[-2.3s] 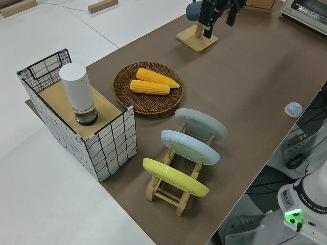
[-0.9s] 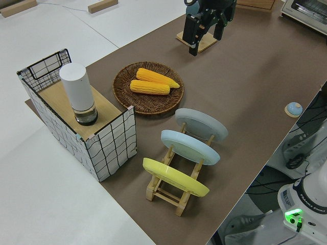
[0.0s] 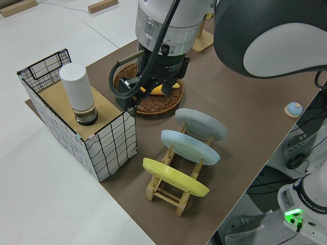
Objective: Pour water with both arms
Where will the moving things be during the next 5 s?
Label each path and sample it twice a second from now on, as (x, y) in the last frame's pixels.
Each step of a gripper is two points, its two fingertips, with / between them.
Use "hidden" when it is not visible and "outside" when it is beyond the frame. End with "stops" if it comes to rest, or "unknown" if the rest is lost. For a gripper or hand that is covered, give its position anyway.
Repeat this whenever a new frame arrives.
pink mug: hidden hidden hidden hidden hidden (220, 2) hidden hidden hidden hidden (255, 4)
robot's left gripper: (165, 95)/(134, 114) (132, 97)/(99, 117) (99, 83)/(71, 106) (99, 80)/(74, 101) (97, 88)/(71, 108) (96, 94)/(71, 114) (95, 94)/(71, 114) (97, 92)/(72, 112) (95, 92)/(71, 111) (89, 94)/(71, 109) (87, 94)/(70, 108)
robot's right gripper: (253, 1)/(248, 9) outside/(229, 7) outside/(220, 2) outside outside outside outside outside outside outside outside

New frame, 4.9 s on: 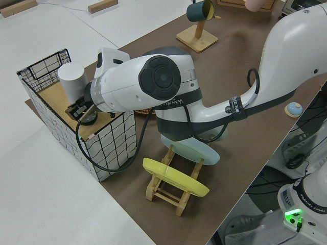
white and clear water bottle: (79, 93) (75, 84) (91, 64) (113, 40) (139, 35) (165, 34) (192, 34) (205, 44) (222, 42) (239, 39) (249, 44)
pink mug: (254, 1) (262, 21) (254, 38) (242, 54) (235, 62) (231, 67) (226, 71) stops
robot's left gripper: (87, 95)/(71, 109) (83, 88)/(67, 103) (92, 68)/(77, 83) (118, 48)/(105, 62) (152, 29)/(143, 42) (178, 32)/(170, 44) (196, 40)/(190, 51) (208, 50)/(201, 60) (225, 47)/(218, 57) (244, 41)/(236, 50) (254, 49)/(246, 57)
robot's right gripper: outside (269, 14)/(268, 15) (266, 33)/(266, 33) (251, 51)/(250, 51) (240, 57)/(240, 57) (235, 67)/(233, 67) (238, 59)/(224, 58) (249, 21)/(233, 15) outside outside outside

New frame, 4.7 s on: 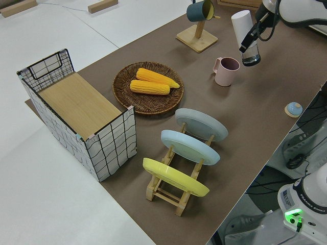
white and clear water bottle: (246, 38) (251, 50) (251, 57) (249, 63) (247, 66) (246, 64) (250, 67) (255, 69) (257, 68) (258, 65) (258, 64)
robot's left gripper: (250, 43)/(242, 51) (255, 54)/(247, 62) (253, 63)/(246, 71) (252, 70)/(245, 78) (250, 70)/(243, 78) (250, 68)/(243, 75) (252, 70)/(245, 77) (261, 73)/(255, 79) (261, 73)/(255, 79) (263, 68)/(256, 75) (263, 68)/(257, 75)

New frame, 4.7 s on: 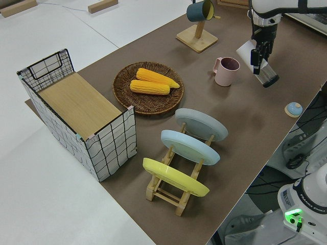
white and clear water bottle: (258, 64) (258, 64) (258, 65) (256, 65) (248, 65) (231, 64) (208, 56) (183, 40) (161, 31) (138, 36) (115, 41)
robot's left gripper: (263, 68)/(256, 74) (263, 69)/(257, 75) (261, 67)/(254, 74) (257, 68)/(251, 75) (257, 69)/(252, 77) (237, 68)/(233, 76) (209, 64)/(206, 73) (185, 42)/(182, 53) (165, 31)/(162, 43) (140, 31)/(134, 42) (120, 46)/(110, 59)

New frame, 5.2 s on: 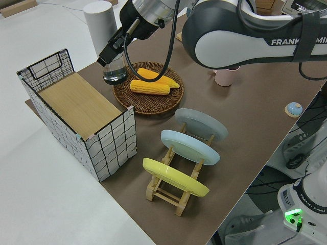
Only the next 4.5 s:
white and clear water bottle: (106, 43) (89, 60) (83, 72) (82, 82) (81, 92) stops
robot's left gripper: (112, 49)/(100, 63) (95, 63)/(79, 77) (90, 79)/(73, 93) (88, 90)/(72, 103) (89, 93)/(72, 106) (93, 85)/(68, 104) (94, 82)/(70, 102) (104, 83)/(79, 103) (124, 80)/(100, 101) (194, 33)/(177, 50)

